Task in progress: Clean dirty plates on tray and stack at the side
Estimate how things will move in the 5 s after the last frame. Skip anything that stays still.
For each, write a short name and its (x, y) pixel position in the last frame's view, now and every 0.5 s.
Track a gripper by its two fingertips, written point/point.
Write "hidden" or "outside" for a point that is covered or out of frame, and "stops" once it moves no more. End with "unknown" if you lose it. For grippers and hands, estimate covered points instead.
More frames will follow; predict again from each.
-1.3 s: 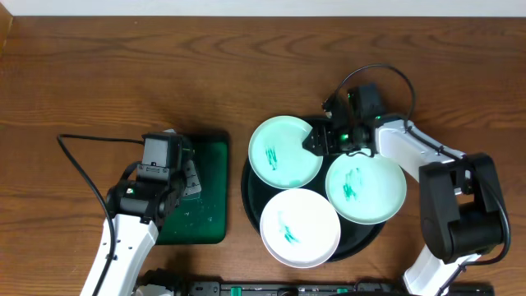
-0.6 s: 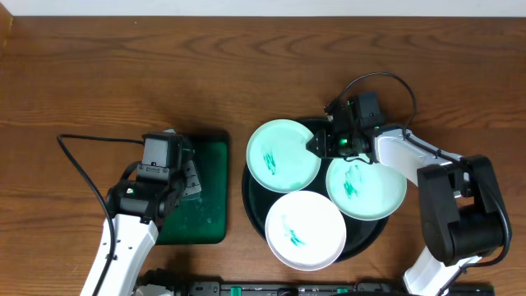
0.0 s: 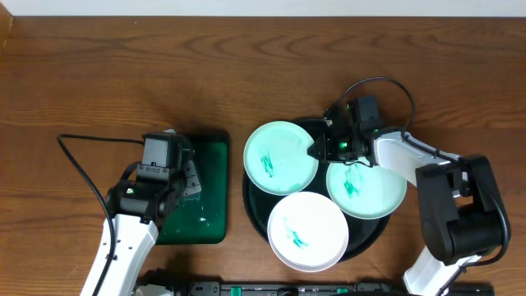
mint green plate: (281, 158) (283, 161) (284, 165) (286, 169) stops
white plate: (308, 232) (311, 235) (314, 238) (317, 241) stops
green sponge: (188, 186) (201, 181) (215, 176) (228, 171) (275, 151) (288, 166) (276, 168) (282, 168) (298, 165) (278, 164) (267, 170)
robot's left gripper: (180, 175)/(182, 174) (180, 176)/(182, 175) (197, 175)/(198, 175) (224, 170)/(226, 170) (274, 151)/(276, 150) (286, 166)/(288, 166) (263, 178)/(264, 178) (281, 167)/(283, 167) (296, 165)/(297, 164) (266, 168)/(267, 167) (256, 174)/(257, 173)
robot's right gripper: (308, 151)/(310, 151) (309, 151)/(309, 151) (318, 154)/(318, 154) (316, 157)/(316, 157) (317, 158)/(317, 158) stops

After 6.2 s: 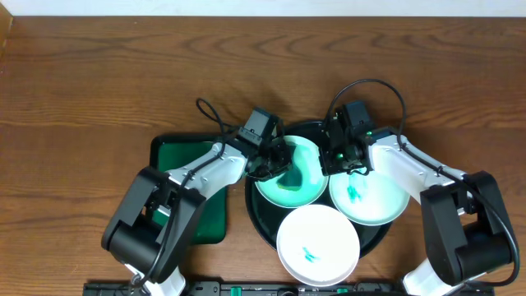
mint green plate: (291, 171) (295, 171) (296, 171) (294, 172) (290, 172) (286, 173) (286, 173) (286, 172) (287, 172) (292, 156) (297, 162)
green sponge: (289, 169) (307, 164) (315, 168) (288, 169) (272, 169) (264, 170) (271, 168) (269, 162) (223, 158) (201, 157) (191, 162)
robot's left gripper: (290, 167)/(291, 166) (308, 165)/(310, 164) (315, 171)/(316, 171) (279, 174)/(280, 173) (261, 173)/(262, 172) (254, 171)/(256, 171) (268, 167)/(269, 166) (270, 156)/(272, 156) (214, 147)/(216, 146) (192, 147)/(194, 146) (183, 152)/(185, 151)
robot's right gripper: (322, 164)/(322, 164) (326, 163)/(326, 163) (326, 163)/(326, 163) (325, 163)/(325, 163) (324, 163)/(324, 163) (320, 164)/(320, 164) (320, 164)/(320, 164) (320, 164)/(320, 164) (320, 163)/(320, 163) (326, 143)/(326, 143) (330, 143)/(330, 143)

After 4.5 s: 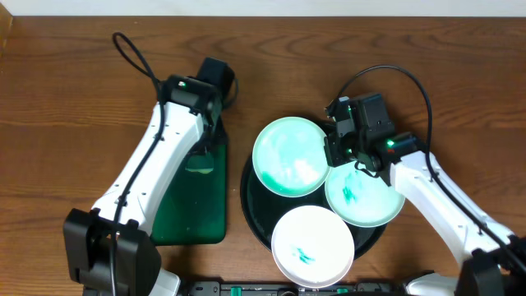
mint green plate: (292, 156) (297, 162) (312, 147) (322, 148) (325, 146) (324, 146) (322, 146) (326, 143) (356, 130) (385, 118) (481, 134)
green sponge: (201, 157) (191, 162) stops
robot's right gripper: (326, 143)/(326, 143) (330, 143)/(330, 143) (344, 127)/(344, 127) (345, 126)/(345, 126) (339, 127)/(339, 127) (336, 129)/(336, 129) (335, 129)/(335, 129) (326, 132)/(326, 132) (345, 137)/(345, 137) (430, 128)/(430, 128) (513, 163)/(513, 163)

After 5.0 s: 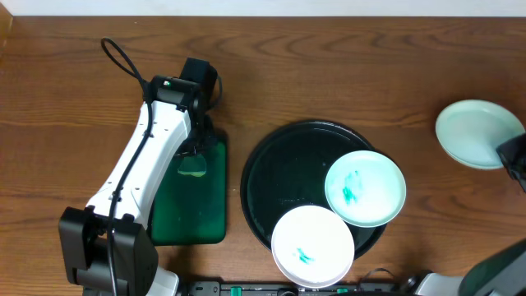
mint green plate: (481, 134) (481, 146) (469, 145) (464, 144) stops
mint green plate: (365, 189) (365, 189) (365, 189) (365, 189) (365, 189) (365, 189) (363, 188) (355, 183) (346, 177) (341, 174) (341, 174)
green sponge: (192, 161) (194, 160) (195, 160) (196, 158) (198, 156) (198, 154) stops
robot's left gripper: (187, 150)/(189, 150) (188, 149)/(190, 149) (188, 148)/(190, 148) (190, 148)/(192, 148) (192, 145)/(194, 144) (193, 143)/(195, 143) stops
robot's right gripper: (513, 163)/(513, 163) (507, 175)/(507, 175) (476, 164)/(494, 196) (508, 117)/outside (406, 125)/(442, 143) (385, 183)/(420, 202) (385, 182)/(419, 204) (384, 173)/(414, 193) (382, 173)/(392, 179) (378, 176)/(378, 176) (363, 167)/(371, 170)

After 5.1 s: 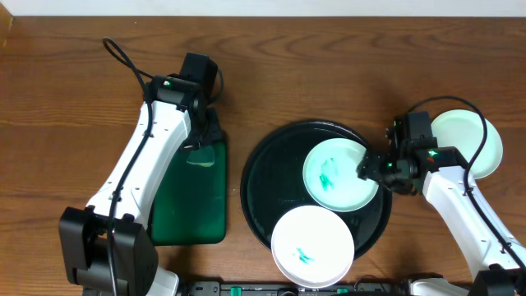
mint green plate: (341, 174) (341, 174) (339, 173) (334, 170) (321, 161) (301, 160) (303, 161) stops
white plate: (312, 247) (312, 247) (320, 248) (330, 249) (334, 247) (334, 247) (334, 247) (334, 247) (334, 247) (332, 247) (330, 247)
green sponge: (201, 151) (201, 150) (201, 149) (201, 149) (201, 150) (224, 149) (276, 157) (312, 169) stops
robot's left gripper: (195, 141)/(197, 140) (196, 137)/(198, 137) (196, 137)/(198, 137) (196, 137)/(198, 137) (196, 138)/(198, 138) (209, 139)/(211, 138) (286, 146)/(288, 146) (318, 159)/(319, 159) (316, 164)/(318, 164) (279, 168)/(280, 167) (272, 168)/(274, 167)
robot's right gripper: (358, 168)/(382, 178) (362, 173)/(393, 192) (351, 170)/(377, 190) (358, 163)/(371, 171) (353, 164)/(353, 164) (335, 163)/(335, 163) (338, 163)/(338, 163) (341, 170)/(341, 170) (341, 174)/(341, 174) (341, 175)/(341, 175) (336, 177)/(336, 177)

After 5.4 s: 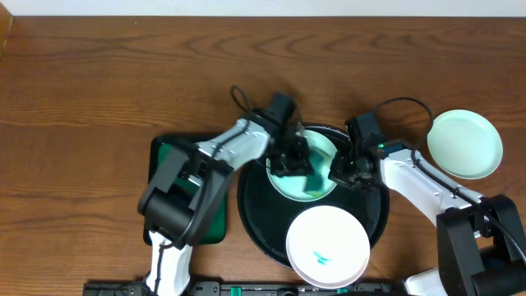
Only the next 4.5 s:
white plate: (328, 247) (329, 245) (321, 245) (313, 243) stops
green sponge: (315, 171) (288, 167) (280, 163) (286, 153) (294, 139) (287, 145) (305, 164) (314, 173) (290, 164) (278, 160)
robot's left gripper: (314, 175)/(316, 175) (289, 174)/(290, 173) (267, 166)/(269, 165) (281, 150)/(283, 149) (291, 126)/(293, 126) (280, 133)/(282, 133) (301, 156)/(303, 156) (320, 169)/(322, 169) (271, 159)/(273, 159) (264, 144)/(265, 144)

